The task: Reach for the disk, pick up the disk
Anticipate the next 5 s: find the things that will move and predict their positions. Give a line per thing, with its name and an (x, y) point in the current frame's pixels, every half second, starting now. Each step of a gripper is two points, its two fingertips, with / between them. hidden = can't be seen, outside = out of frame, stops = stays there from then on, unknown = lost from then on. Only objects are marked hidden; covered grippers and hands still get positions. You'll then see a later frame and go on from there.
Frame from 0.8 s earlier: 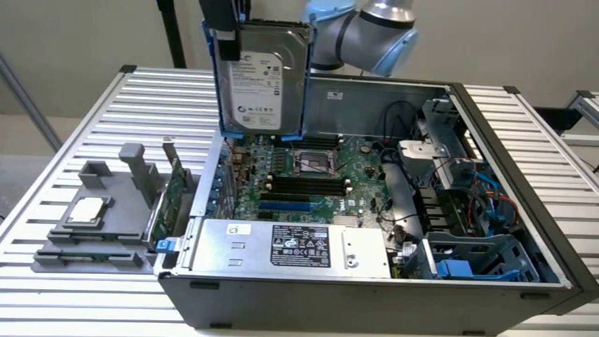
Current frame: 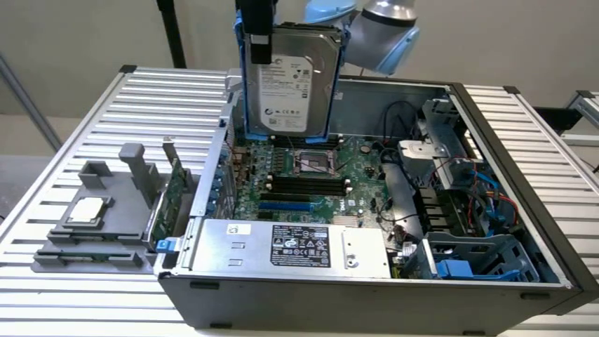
hard disk in blue caddy: (290, 83) (307, 86) (323, 90) (339, 93) (354, 95) (365, 100) (375, 105) (386, 111) (400, 118) (414, 126) (428, 134)
gripper: (265, 54)/(264, 64) (283, 56)/(283, 67) (300, 58)/(301, 69) (314, 61)/(316, 72) (326, 65)/(328, 77) (337, 69)/(339, 82) (347, 74)/(350, 87) (358, 80)/(361, 93) (371, 86)/(375, 100) (384, 94)/(389, 108) (397, 102)/(403, 117)

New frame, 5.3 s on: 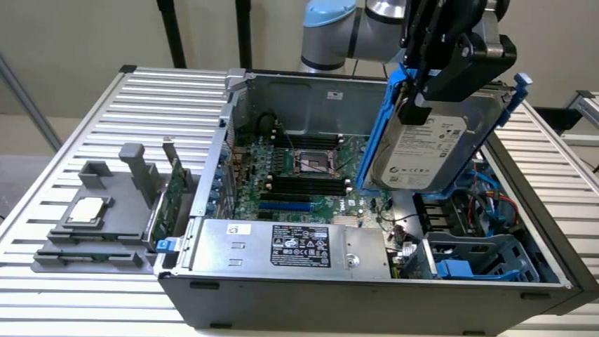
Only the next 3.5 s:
hard disk in blue caddy: (436, 139) (453, 146) (470, 156) (488, 166) (502, 171) (516, 176) (530, 180) (544, 185)
gripper: (406, 107)/(412, 123) (421, 116)/(428, 133) (439, 125)/(447, 143) (458, 134)/(468, 153) (478, 143)/(489, 163) (501, 149)/(513, 170) (512, 148)/(525, 169) (529, 151)/(542, 171)

